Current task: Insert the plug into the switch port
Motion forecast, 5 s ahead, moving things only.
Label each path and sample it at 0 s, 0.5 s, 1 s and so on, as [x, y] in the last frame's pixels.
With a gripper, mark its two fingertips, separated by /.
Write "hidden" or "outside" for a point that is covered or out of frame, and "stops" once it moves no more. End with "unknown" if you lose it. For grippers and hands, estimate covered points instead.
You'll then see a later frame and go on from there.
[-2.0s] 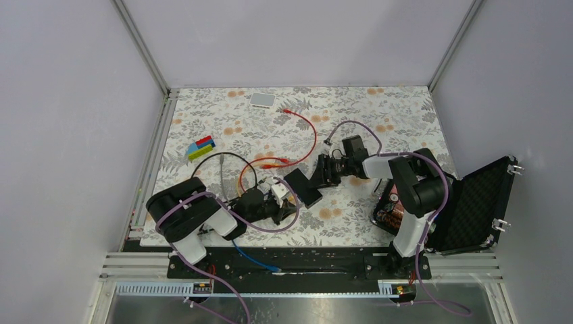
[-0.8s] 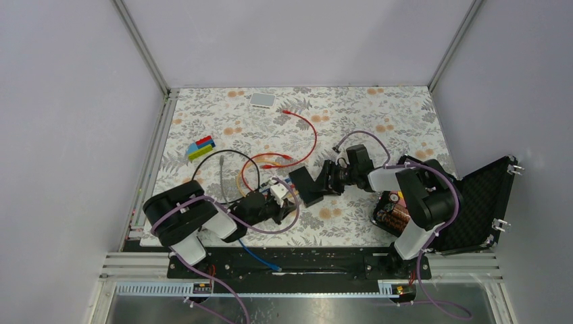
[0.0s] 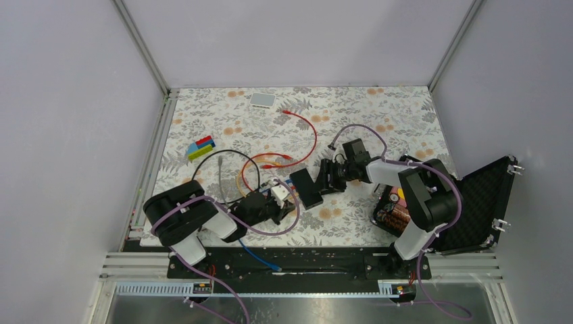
red ethernet cable: [263, 172] [263, 172] [263, 172] [263, 172] [263, 172] [263, 172] [263, 172] [263, 174] [261, 177] [258, 179] [252, 182]
robot's right gripper: [312, 191]/[321, 192] [311, 191]/[319, 192] [311, 191]/[319, 192] [311, 191]/[319, 192] [311, 191]/[318, 192] [310, 190]/[317, 190] [312, 188]/[317, 188] [309, 185]/[314, 185] [308, 184]/[313, 184] [306, 186]/[311, 186] [300, 191]/[305, 190]

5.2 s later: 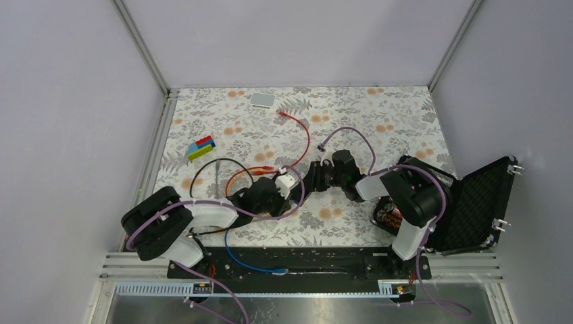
black network switch: [298, 187] [297, 190] [296, 191] [295, 191] [293, 194] [291, 198] [291, 199] [296, 197] [307, 193] [344, 172] [363, 149]
blue ethernet cable: [242, 228] [242, 228] [243, 227] [242, 226] [241, 226] [238, 226] [238, 226] [238, 226] [238, 226] [255, 211] [281, 179]
red ethernet cable: [294, 147] [291, 148] [291, 148] [291, 148] [290, 148] [290, 148] [290, 148] [290, 148] [290, 148] [302, 143] [329, 132]
red ethernet cable: [250, 183] [250, 182] [250, 180] [249, 180] [249, 179] [252, 177] [256, 176] [259, 175] [264, 172] [295, 151] [322, 129]
yellow ethernet cable: [249, 188] [248, 187] [248, 186] [247, 186] [247, 185] [249, 183] [250, 182] [254, 181] [260, 179] [294, 158] [319, 134]
black cable: [222, 187] [222, 186] [222, 184] [222, 184] [221, 184] [220, 182] [220, 182] [221, 182] [222, 182] [247, 164] [276, 139]
gray ethernet cable: [235, 202] [235, 203] [233, 203] [232, 203] [230, 203] [228, 201] [227, 200] [231, 199] [240, 197] [272, 172] [295, 145]
robot's left gripper: [289, 204]/[291, 205] [288, 204]/[289, 205] [284, 203]/[286, 204] [286, 201]/[288, 202] [275, 209]/[277, 210] [272, 188]/[287, 199] [215, 156]/[244, 159] [201, 168]/[231, 172] [200, 168]/[230, 172] [199, 168]/[230, 172] [209, 172]/[238, 174]
robot's right gripper: [297, 189]/[302, 188] [301, 192]/[305, 191] [301, 194]/[305, 194] [298, 188]/[303, 189] [293, 200]/[300, 202] [292, 205]/[308, 206] [286, 202]/[308, 201] [280, 200]/[303, 196] [289, 198]/[309, 195] [337, 175]/[357, 179] [352, 143]/[370, 151]

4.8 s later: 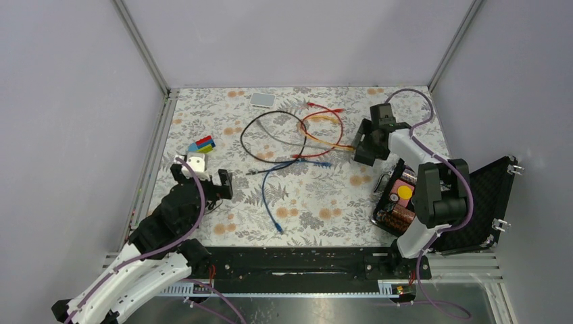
black network switch: [366, 147] [357, 154] stops
blue ethernet cable: [279, 182] [284, 175] [284, 175] [284, 175] [284, 175] [284, 178] [286, 183] [286, 183] [288, 185] [291, 191] [292, 193]
black cable: [273, 141] [281, 135] [281, 135] [281, 135] [282, 135] [285, 138] [283, 145] [283, 145] [283, 145] [279, 150] [278, 152]
gray ethernet cable: [295, 142] [294, 150] [294, 150] [294, 150] [294, 151] [296, 152] [296, 158] stops
robot's left gripper: [200, 170]/[231, 173] [219, 179]/[247, 178] [225, 156]/[247, 152] [240, 149]/[253, 143] [254, 146]/[262, 141] [261, 155]/[261, 155] [245, 152]/[246, 152] [274, 157]/[285, 158] [288, 168]/[297, 169] [280, 179]/[290, 181] [275, 186]/[282, 187]
robot's right gripper: [355, 148]/[373, 156] [356, 142]/[375, 151] [353, 138]/[374, 146] [331, 140]/[347, 146] [332, 144]/[348, 149] [331, 151]/[347, 153] [330, 157]/[347, 159] [337, 156]/[359, 157] [338, 156]/[350, 157] [333, 165]/[342, 166] [332, 163]/[341, 165]

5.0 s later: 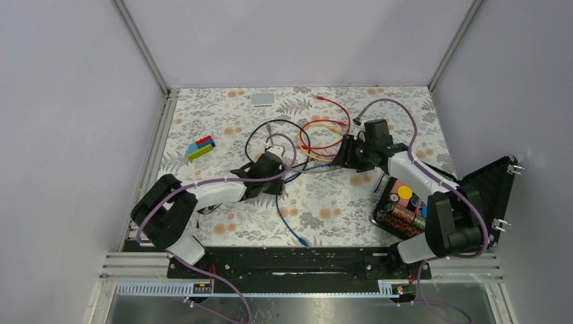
blue ethernet cable: [292, 193] [288, 187] [283, 178] [281, 180] [282, 200] [282, 205] [282, 205] [282, 205] [277, 216] [273, 219] [278, 224]
robot's left gripper: [275, 186]/[282, 187] [270, 180]/[271, 180] [244, 149]/[245, 149] [267, 175]/[268, 175] [269, 184]/[270, 185] [258, 188]/[269, 191] [311, 167]/[316, 175] [324, 176]/[327, 186] [318, 183]/[318, 184] [293, 160]/[294, 160] [296, 159]/[297, 160]
robot's right gripper: [332, 163]/[341, 165] [334, 162]/[343, 163] [336, 159]/[345, 160] [336, 159]/[346, 160] [337, 163]/[347, 164] [338, 177]/[347, 178] [345, 168]/[355, 170] [357, 162]/[369, 164] [362, 158]/[378, 161] [357, 132]/[378, 134] [353, 143]/[369, 143]

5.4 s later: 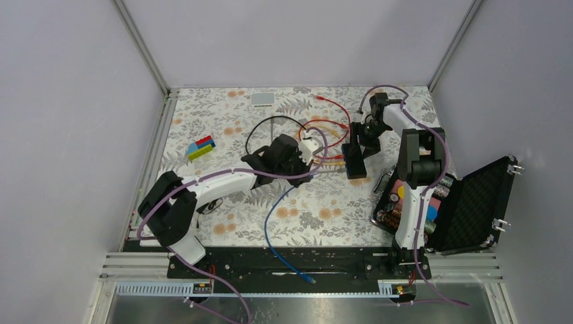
black network switch: [354, 160] [342, 166] [337, 168] [333, 169] [328, 170] stops
red ethernet cable: [319, 139] [310, 143] [307, 145] [304, 146] [299, 147] [294, 149] stops
yellow ethernet cable: [315, 145] [306, 149] [303, 150] [299, 151] [294, 153] [289, 154] stops
black cable: [278, 148] [271, 147] [268, 146] [266, 146] [263, 146] stops
gray ethernet cable: [292, 158] [282, 160] [278, 161] [276, 161] [272, 161] stops
robot's left gripper: [308, 177]/[308, 178] [310, 189]/[311, 189] [305, 191]/[306, 192] [301, 189]/[301, 190] [298, 189]/[298, 190] [302, 189]/[303, 190] [305, 188]/[306, 189] [304, 188]/[305, 188] [308, 188]/[308, 189] stops
robot's right gripper: [349, 156]/[362, 158] [335, 167]/[347, 166] [330, 156]/[349, 158] [328, 156]/[343, 158] [323, 162]/[336, 161] [319, 166]/[331, 163] [320, 163]/[335, 161] [328, 172]/[341, 174] [324, 171]/[335, 174] [325, 175]/[335, 177] [326, 177]/[335, 178]

